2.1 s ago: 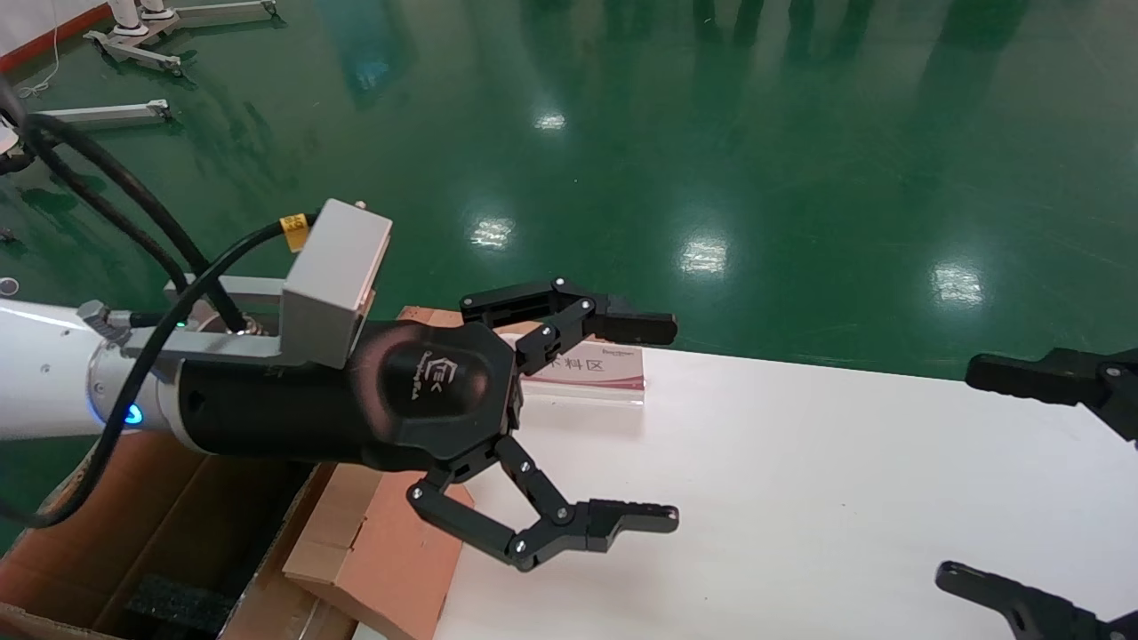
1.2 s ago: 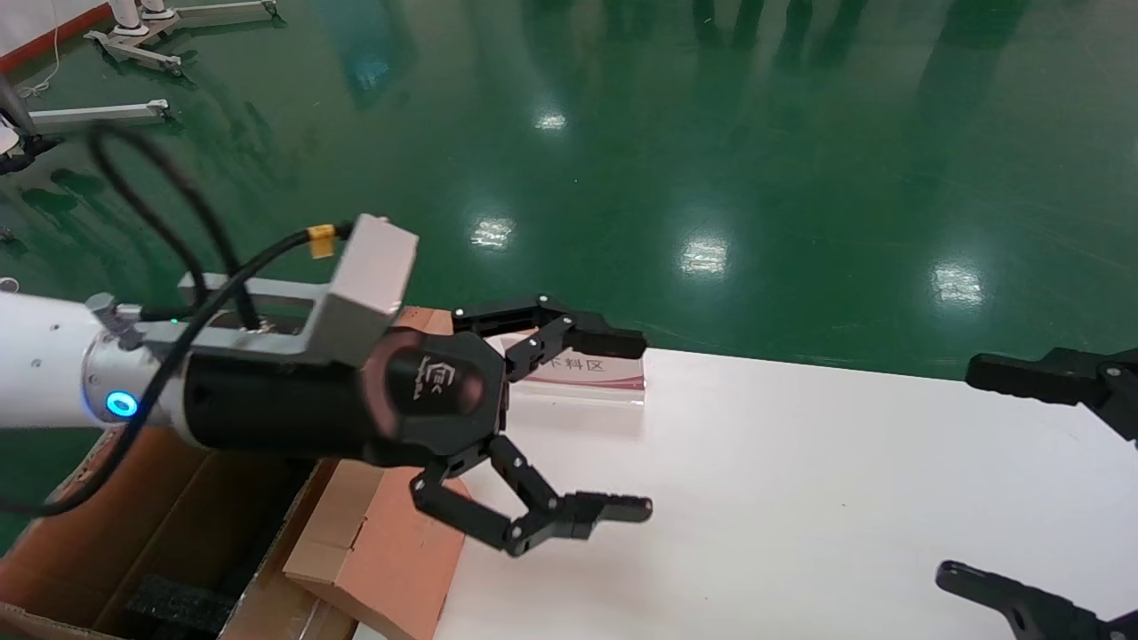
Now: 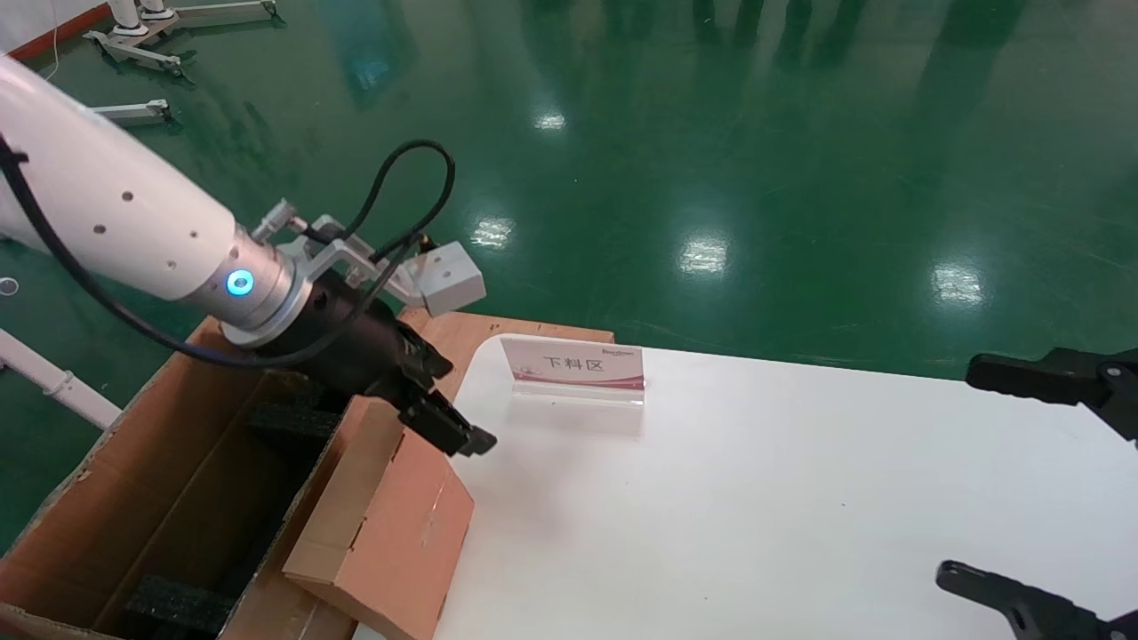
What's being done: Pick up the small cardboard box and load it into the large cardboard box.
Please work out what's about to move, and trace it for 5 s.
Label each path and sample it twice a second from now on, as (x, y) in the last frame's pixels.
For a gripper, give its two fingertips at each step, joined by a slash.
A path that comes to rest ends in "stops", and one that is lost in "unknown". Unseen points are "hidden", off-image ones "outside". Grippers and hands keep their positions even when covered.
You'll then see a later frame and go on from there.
small cardboard box: (379, 528) (379, 528) (378, 528) (375, 531) (373, 532) (373, 532) (373, 532) (373, 531) (370, 526) (368, 522) (357, 457)
robot's left gripper: (505, 451)/(480, 384) (464, 431)/(432, 370) (437, 458)/(401, 399) (422, 479)/(383, 422) (413, 476)/(372, 419) (411, 497)/(368, 442) (402, 528)/(359, 473) (400, 535)/(356, 482) (399, 535)/(356, 482) (395, 531)/(362, 490) (394, 510)/(378, 491)
robot's right gripper: (1088, 604)/(1104, 408) (1088, 604)/(1104, 408) (1088, 604)/(1104, 408) (1088, 604)/(1104, 408) (1088, 604)/(1104, 408) (1088, 604)/(1104, 408) (1088, 604)/(1104, 408) (1088, 604)/(1104, 408) (1086, 601)/(1101, 409) (1065, 570)/(1080, 422) (1044, 520)/(1052, 452)

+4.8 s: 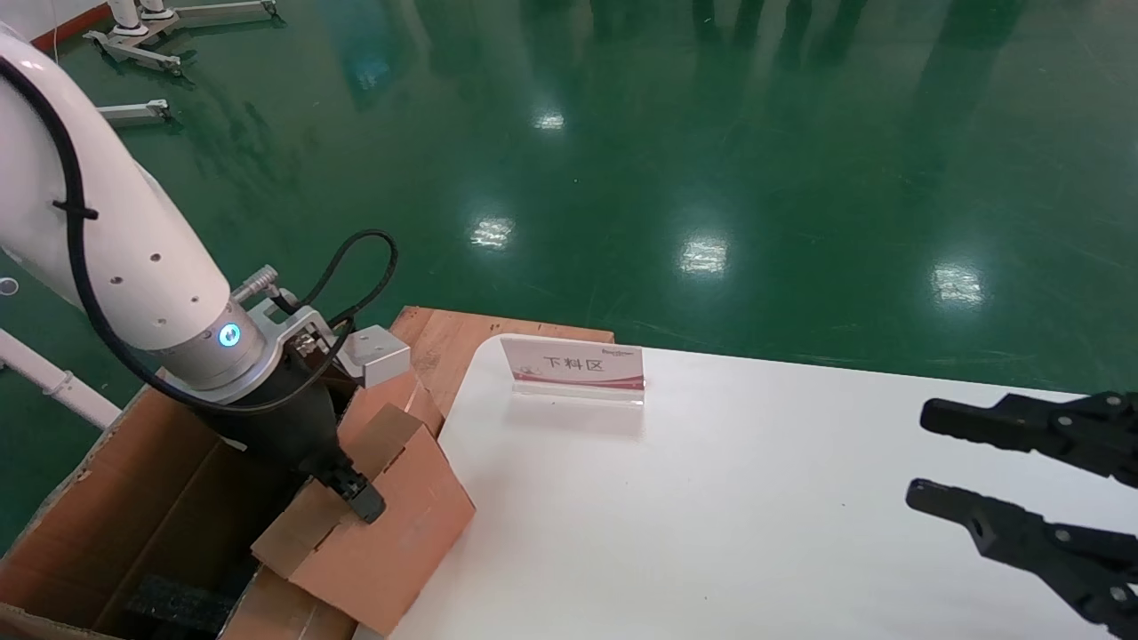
small cardboard box: (366, 519) (343, 365) (319, 211) (262, 210) (182, 310) (103, 411) (128, 452) (142, 481) (142, 482) (150, 466) (150, 462)
robot's left gripper: (392, 525)/(369, 497) (419, 438)/(409, 428) (409, 223)/(401, 218) (241, 169)/(234, 163) (94, 297)/(88, 292) (100, 396)/(94, 392) (157, 446)/(151, 443) (173, 482)/(168, 479) (171, 480)/(166, 477) (175, 463)/(170, 460) (173, 459)/(169, 456)
robot's right gripper: (1050, 540)/(1062, 439) (1041, 499)/(1045, 468) (1042, 488)/(1043, 478) (1041, 489)/(1043, 477) (1042, 510)/(1049, 459) (1059, 558)/(1073, 428) (1082, 595)/(1098, 411) (1088, 604)/(1104, 408) stops

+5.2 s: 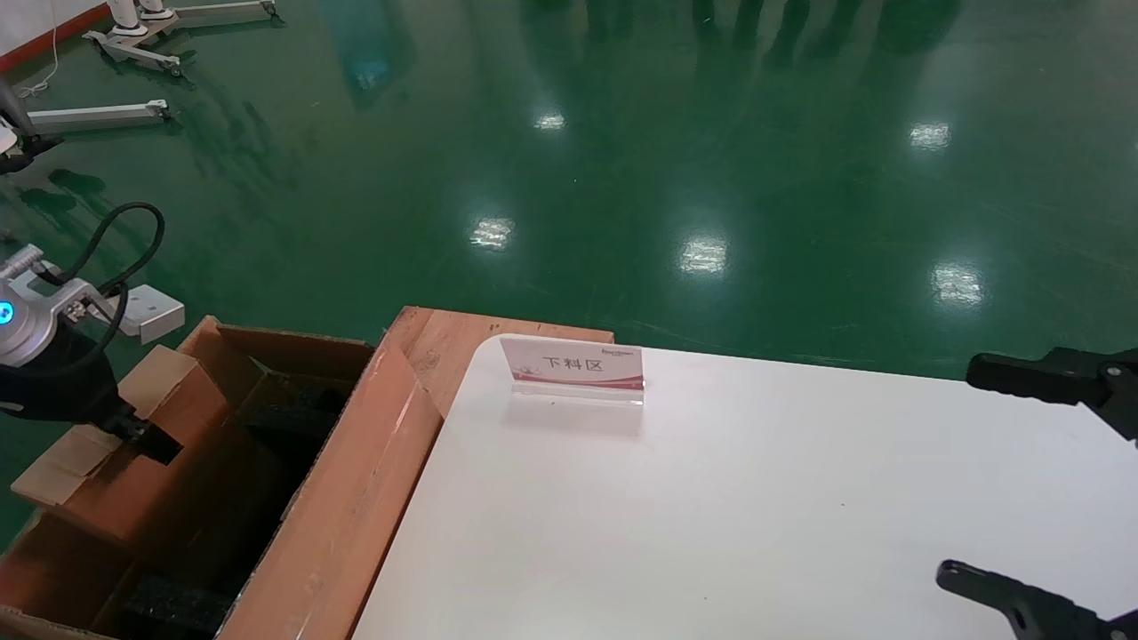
small cardboard box: (149, 460) (148, 466) (148, 483) (146, 497) (148, 501) (174, 510) (233, 523) (256, 528) stops
robot's left gripper: (170, 457)/(165, 454) (166, 459)/(162, 456) (160, 483)/(156, 480) (154, 494)/(149, 491) (156, 497)/(146, 491) (163, 502)/(133, 484) (202, 480)/(154, 450) (293, 387)/(247, 349) (358, 364)/(322, 317) (491, 405)/(471, 341) (609, 465)/(602, 375)

